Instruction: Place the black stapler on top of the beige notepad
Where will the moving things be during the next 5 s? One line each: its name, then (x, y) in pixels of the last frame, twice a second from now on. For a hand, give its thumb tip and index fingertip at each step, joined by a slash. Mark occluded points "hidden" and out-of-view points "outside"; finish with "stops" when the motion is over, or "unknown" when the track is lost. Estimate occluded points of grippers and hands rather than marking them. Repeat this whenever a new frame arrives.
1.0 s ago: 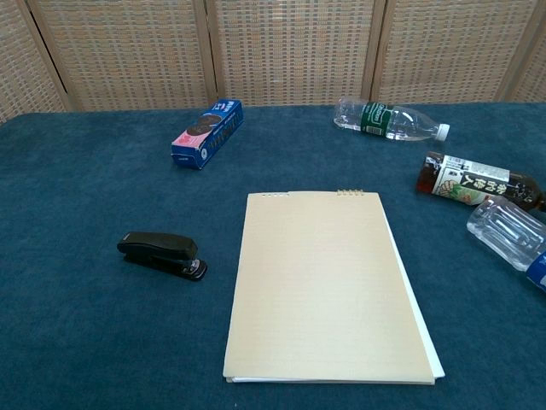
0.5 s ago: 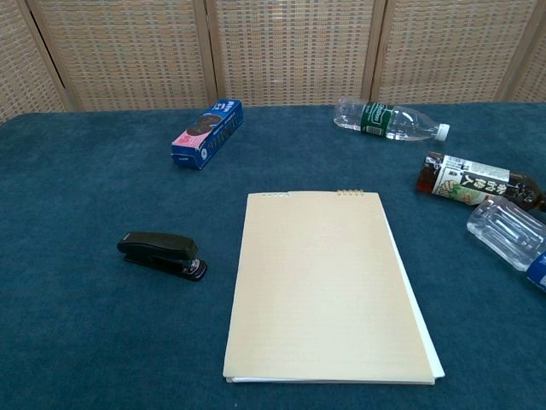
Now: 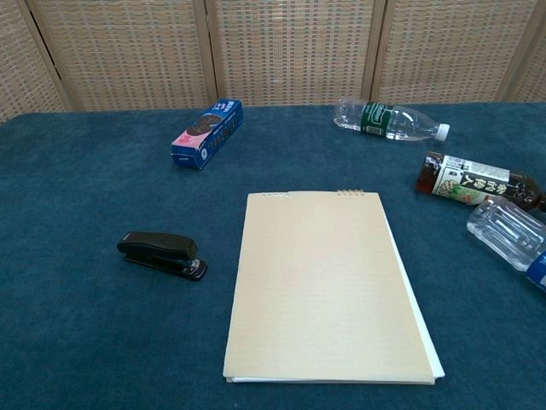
black stapler: (162, 255) (162, 255) (162, 255) (162, 255) (162, 255) (169, 246) (196, 227) (266, 235) (315, 264) (320, 271) (317, 278)
silver and black robot hand: outside outside outside (119, 251)/(141, 205) (150, 266)/(167, 227) (172, 265)/(183, 231) (205, 241)/(209, 215) (271, 250)/(280, 223) (318, 281)/(327, 253) (319, 283)/(337, 249) (317, 278)/(371, 207)

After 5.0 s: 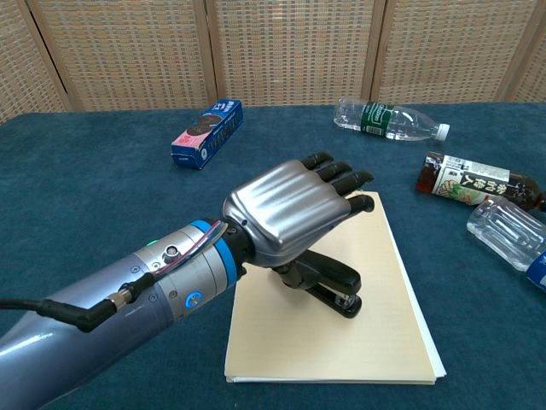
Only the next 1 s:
silver and black robot hand: (317, 278)/(371, 207) (228, 206)/(276, 101) (10, 211)/(39, 91)

